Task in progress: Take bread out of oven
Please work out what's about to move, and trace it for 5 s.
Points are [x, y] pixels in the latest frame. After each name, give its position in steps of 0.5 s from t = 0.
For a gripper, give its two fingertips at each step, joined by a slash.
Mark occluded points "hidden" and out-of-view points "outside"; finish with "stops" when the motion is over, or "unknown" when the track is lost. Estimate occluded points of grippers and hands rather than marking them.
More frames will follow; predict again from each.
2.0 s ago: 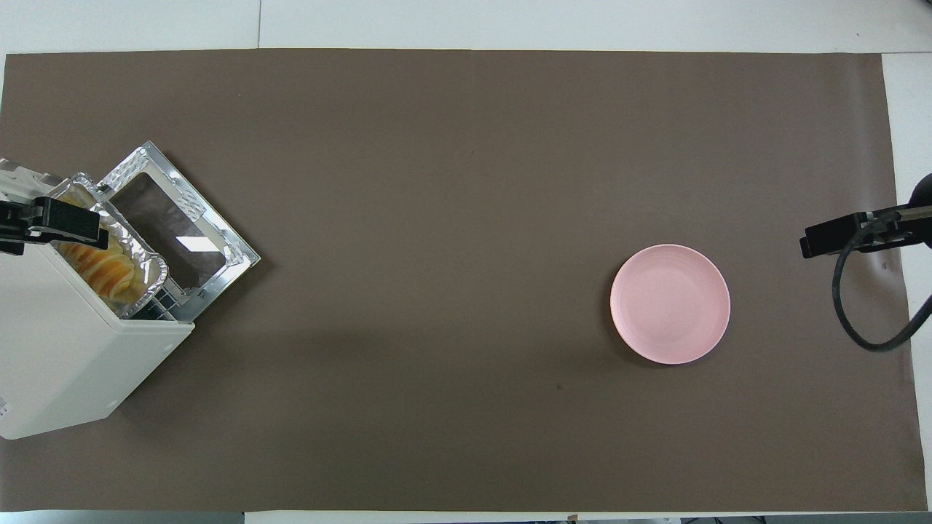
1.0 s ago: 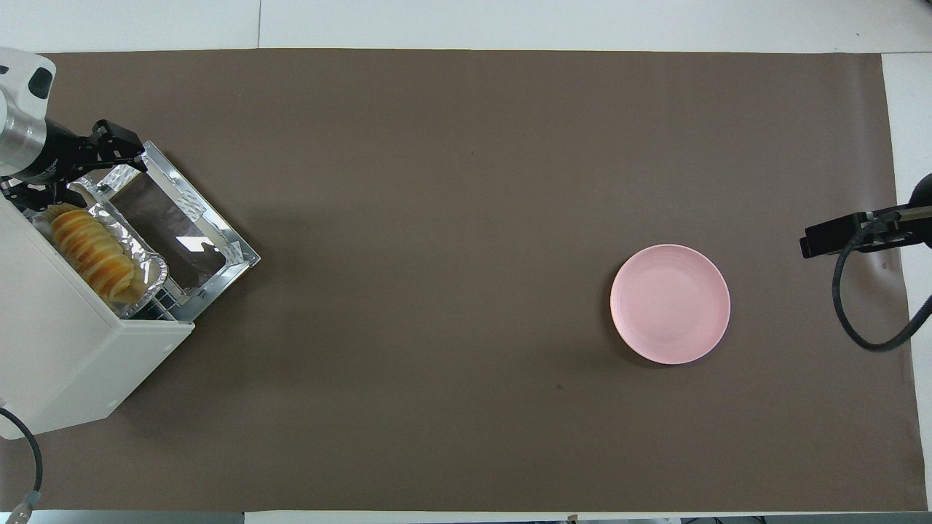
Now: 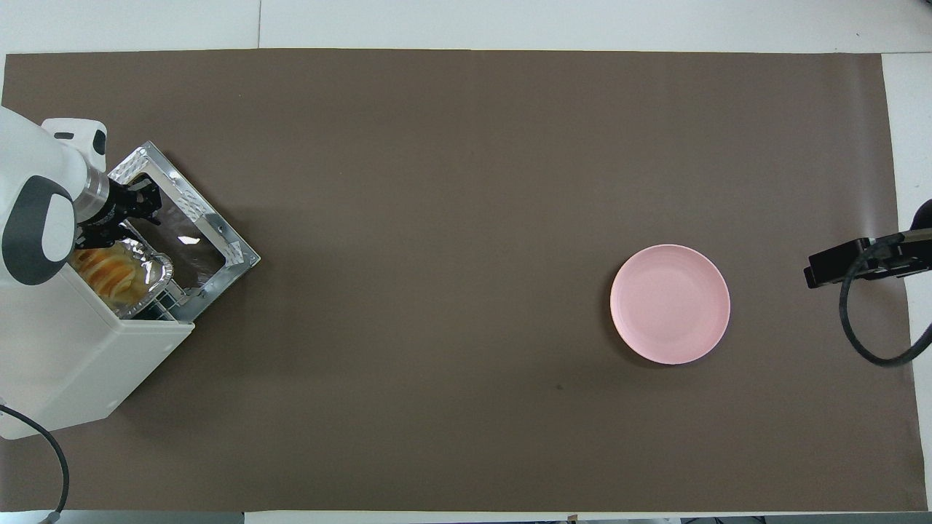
aluminium foil tray: [105, 252] [215, 226] [342, 223] [383, 236] [383, 236] [383, 236] [383, 236] [383, 236] [400, 228] [476, 196] [551, 163]
golden ridged bread: [98, 255] [211, 223] hidden [382, 230] [382, 230] [382, 230] [382, 230] [382, 230] [399, 223] [473, 190] [547, 158]
robot's left gripper: [152, 218]/[131, 235] [211, 199]/[210, 200] [394, 217]/[393, 217] [419, 229]/[411, 229] [298, 163]/[236, 179] [129, 216]/[51, 237] [113, 244]/[33, 262] [108, 251]/[26, 267] stops
robot's right gripper: [895, 267]/[813, 277] [897, 268]/[815, 277] [897, 264]/[815, 274] [886, 266]/[805, 277] [838, 239]/[760, 246] [610, 227]/[546, 227] [494, 217]/[440, 208] [458, 235]/[407, 228] [449, 231]/[413, 227] [431, 226]/[430, 226] [552, 170]/[551, 170]

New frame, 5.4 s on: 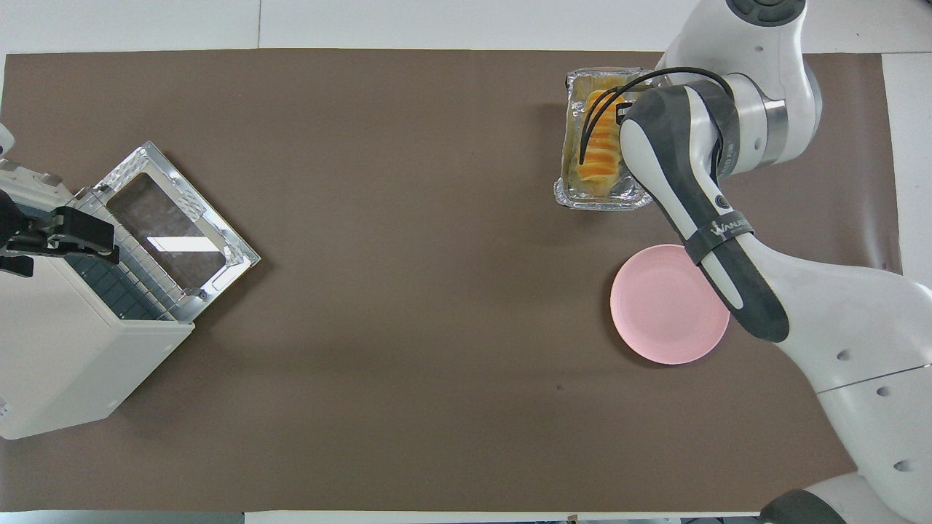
aluminium foil tray: [604, 140] [606, 152] [606, 154] [606, 154] [606, 154] [606, 154] [612, 155] stops
golden ridged bread: [600, 135] [599, 149] [597, 151] [597, 151] [597, 151] [597, 151] [602, 153] [625, 168] [660, 228] [690, 292] [695, 303]
robot's right gripper: [643, 135]/[642, 135] [634, 153]/[631, 153] [657, 163]/[613, 168] [650, 151]/[598, 155] [628, 152]/[577, 157] [627, 156]/[578, 161] [608, 157]/[590, 158] [626, 172]/[620, 173] [661, 240]/[655, 240] [700, 302]/[693, 303] [695, 307]/[689, 307]

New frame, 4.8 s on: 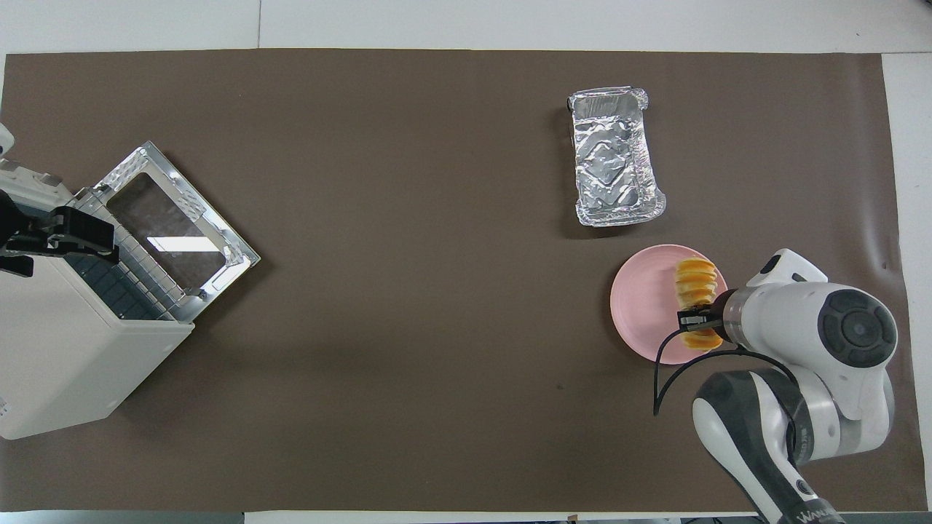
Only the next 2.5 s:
robot's right gripper: [700, 309]/[694, 310] [702, 307]/[680, 310] [749, 286]/[689, 295] [832, 271]/[759, 281] [887, 277]/[806, 284] [901, 256]/[820, 260]

